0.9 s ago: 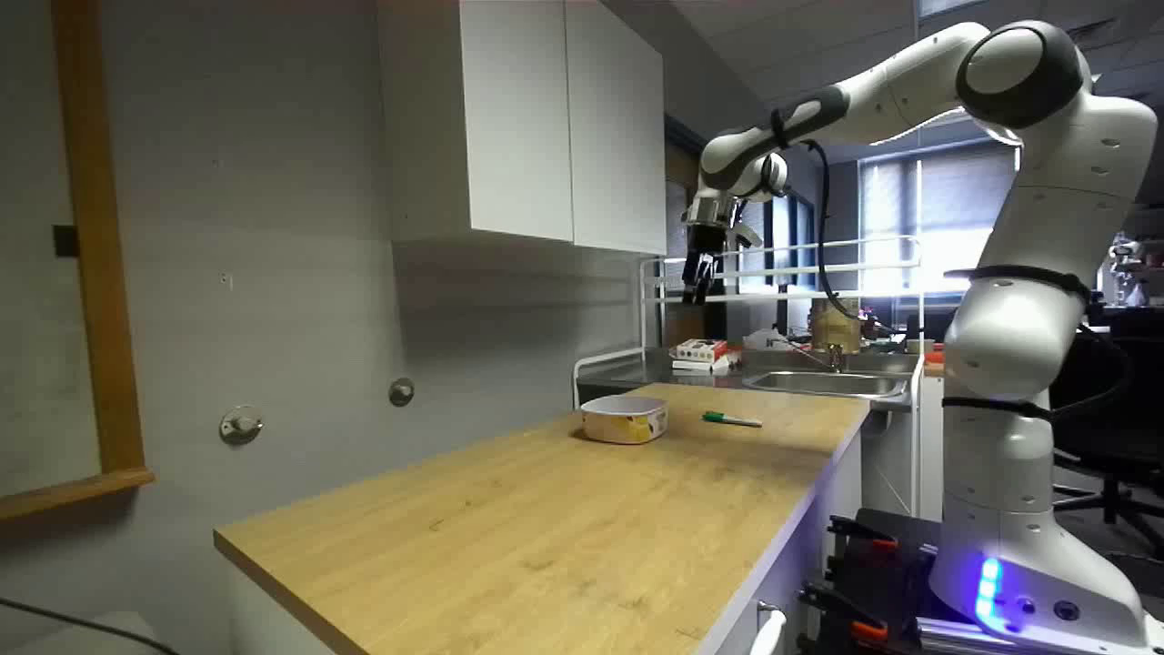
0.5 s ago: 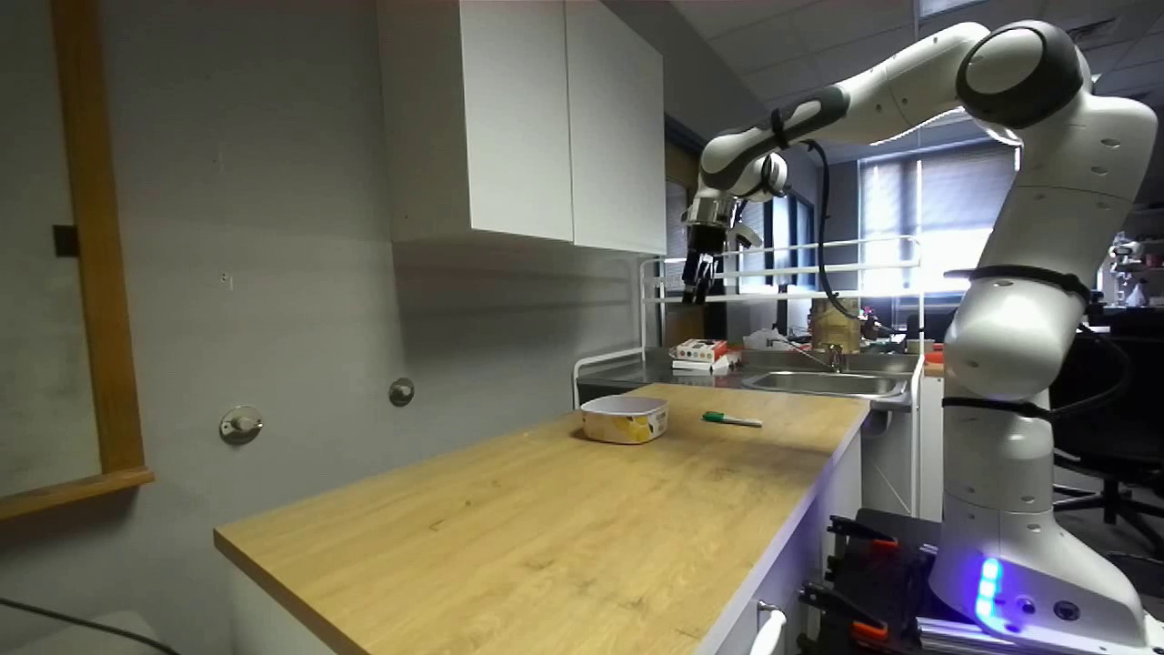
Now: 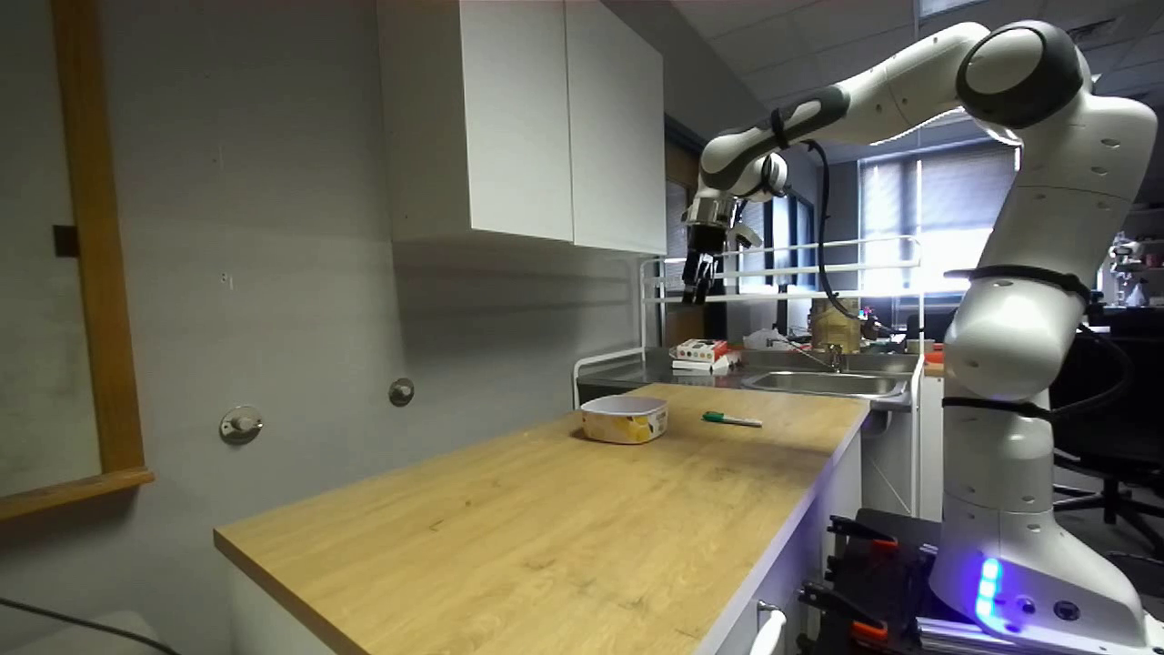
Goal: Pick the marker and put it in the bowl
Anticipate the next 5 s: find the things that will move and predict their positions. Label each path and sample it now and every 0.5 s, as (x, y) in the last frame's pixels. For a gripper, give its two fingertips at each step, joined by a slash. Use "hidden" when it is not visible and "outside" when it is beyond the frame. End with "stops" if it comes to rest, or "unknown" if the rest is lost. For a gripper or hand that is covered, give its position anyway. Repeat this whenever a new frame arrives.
gripper: (698, 304)/(687, 303) (697, 304)/(686, 303) (702, 327)/(688, 329) (705, 355)/(690, 358) (712, 372)/(697, 378) (734, 385)/(718, 391) (731, 393)/(716, 398) (736, 404)/(723, 410) (740, 415)/(728, 421) stops

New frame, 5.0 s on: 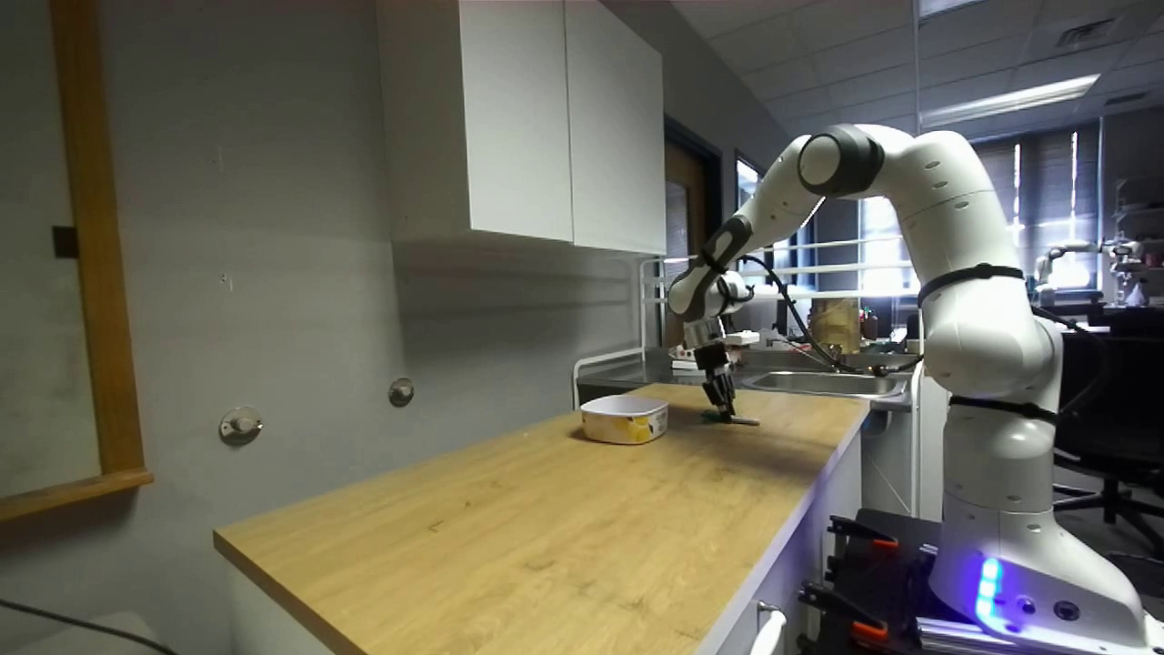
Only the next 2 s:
green-capped marker: (729, 418) (704, 386) (683, 361) (654, 378) (647, 398)
gripper: (731, 418)/(728, 420) (704, 387)/(701, 388) (677, 358)/(675, 359) (651, 377)/(649, 379) (644, 396)/(643, 400)

